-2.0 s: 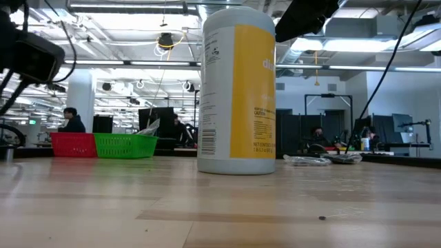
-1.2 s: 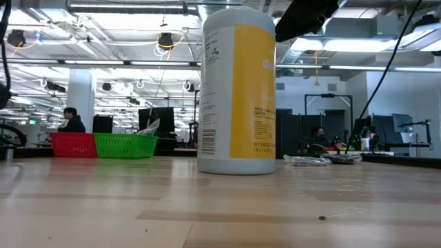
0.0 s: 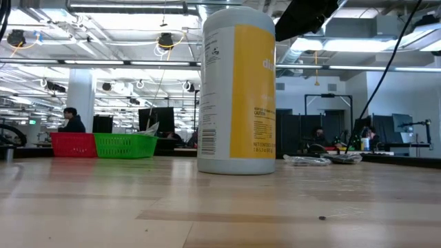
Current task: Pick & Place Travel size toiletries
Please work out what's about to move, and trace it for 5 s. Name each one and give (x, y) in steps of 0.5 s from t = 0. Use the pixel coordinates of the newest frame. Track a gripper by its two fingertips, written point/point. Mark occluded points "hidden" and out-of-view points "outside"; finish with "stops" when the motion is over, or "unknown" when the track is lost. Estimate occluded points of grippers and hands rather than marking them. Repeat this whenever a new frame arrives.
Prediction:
black round item in clear wrapper: hidden hidden hidden hidden hidden hidden (117, 96) (136, 80) (133, 88) (132, 101) (136, 115)
robot's left gripper: outside outside outside outside outside (28, 78)/(28, 78) (113, 56)/(113, 56) (128, 48)/(128, 48) (124, 58)/(124, 58) (124, 81)/(124, 81) (129, 101)/(129, 101)

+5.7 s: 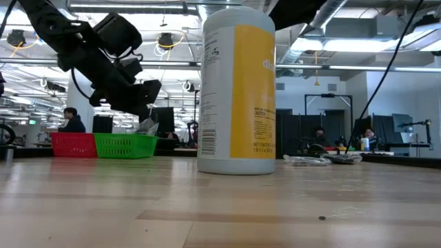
slim toiletry in clear wrapper: (307, 161) (307, 161) (307, 161) (307, 161) (307, 161) (307, 161) (307, 161) (309, 162) (303, 152) (280, 116) hidden
robot's left gripper: (144, 113)/(148, 113) (148, 108)/(156, 107) (161, 88)/(168, 83) (166, 81)/(172, 75) (168, 76)/(173, 69) (169, 75)/(173, 68) (167, 78)/(172, 71) (167, 79)/(171, 72) (167, 78)/(172, 71) (169, 73)/(173, 66) (174, 54)/(178, 45)
robot's right gripper: (264, 27)/(265, 32) (280, 59)/(284, 61) (308, 96)/(308, 96) (310, 122)/(308, 122) (316, 158)/(312, 156) (310, 162)/(305, 158) (308, 168)/(301, 163) (309, 167)/(307, 166) (306, 160)/(304, 160) (277, 117)/(276, 117) (244, 61)/(245, 62)

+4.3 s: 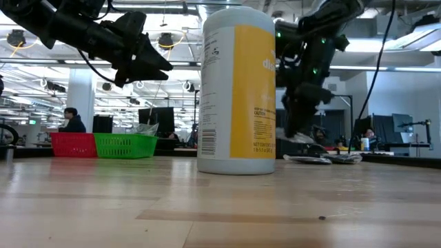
slim toiletry in clear wrapper: (294, 136) (273, 106) hidden hidden hidden (220, 12) (220, 12) (213, 17) (188, 34) (154, 59) (147, 71)
robot's left gripper: (168, 76)/(172, 69) (173, 60)/(177, 52) (177, 41)/(180, 32) (186, 21)/(187, 12) (210, 25)/(212, 16) (229, 21)/(231, 12) (231, 17)/(232, 13) (228, 20)/(228, 17) (186, 46)/(188, 44) (154, 66)/(154, 66) (146, 78)/(146, 78)
robot's right gripper: (289, 139)/(289, 139) (256, 82)/(256, 82) (233, 44)/(233, 45) (222, 22)/(222, 24) (218, 9)/(218, 11) (218, 8)/(218, 11) (218, 7)/(218, 10) (219, 8)/(219, 14) (227, 19)/(226, 27) (231, 26)/(230, 33) (235, 32)/(234, 39)

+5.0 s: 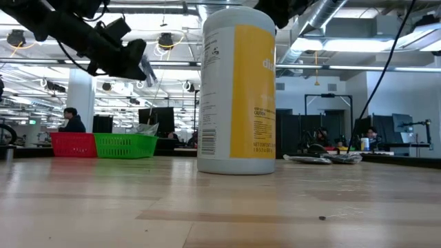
slim toiletry in clear wrapper: (147, 71) (123, 94) (97, 120) hidden hidden hidden hidden hidden hidden hidden hidden
robot's left gripper: (146, 78)/(146, 78) (121, 98)/(121, 98) (94, 122)/(94, 122) (84, 136)/(84, 136) (98, 129)/(99, 129) (130, 110)/(132, 109) (147, 95)/(148, 93) (157, 70)/(157, 68) (169, 73)/(170, 70) (176, 74)/(177, 71) (177, 73)/(177, 70)
robot's right gripper: (235, 32)/(234, 39) (237, 35)/(236, 41) (238, 36)/(237, 42) (240, 38)/(239, 44) (245, 48)/(245, 53) (262, 71)/(263, 76) (283, 101)/(286, 104) (298, 130)/(303, 132) (302, 137)/(307, 139) (301, 158)/(308, 159) (299, 157)/(307, 158)

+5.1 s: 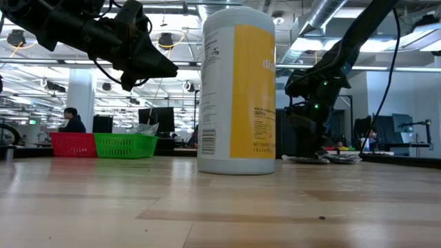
dark flat disc in clear wrapper: (306, 160) (307, 160) (306, 156) (294, 137) (276, 108) (248, 64) (224, 29) (212, 29) (202, 30) (199, 38) (186, 56)
robot's left gripper: (177, 73)/(177, 70) (177, 72)/(177, 69) (177, 72)/(177, 69) (177, 71)/(178, 69) (181, 57)/(182, 54) (184, 37)/(185, 34) (184, 32)/(187, 20) (198, 34)/(203, 22) (203, 33)/(208, 27) (201, 38)/(202, 38) (192, 56)/(193, 56)
robot's right gripper: (298, 157)/(306, 158) (290, 163)/(296, 166) (293, 163)/(293, 163) (288, 144)/(288, 144) (269, 79)/(269, 79) (248, 22)/(248, 22) (223, 9)/(223, 9) (205, 5)/(205, 5) (204, 9)/(204, 9) (206, 17)/(207, 18) (219, 24)/(220, 28)

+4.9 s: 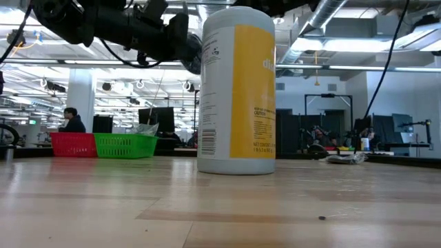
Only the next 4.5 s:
dark flat disc in clear wrapper: (194, 54) (156, 63) (141, 83) (131, 112) (127, 128) (129, 133) (133, 136) stops
robot's left gripper: (194, 54)/(195, 53) (159, 62)/(160, 62) (143, 82)/(144, 83) (131, 110)/(132, 111) (124, 125)/(126, 126) (124, 126)/(130, 129) (126, 120)/(139, 123) (144, 100)/(156, 99) (157, 89)/(167, 85) (159, 85)/(168, 80)
robot's right gripper: (215, 23)/(216, 27) (229, 37)/(230, 41) (235, 43)/(235, 48) (236, 45)/(236, 49) (237, 46)/(238, 50) (238, 47)/(239, 51) (247, 57)/(247, 61) (276, 88)/(278, 90) (314, 121)/(318, 122) (345, 143)/(350, 143)

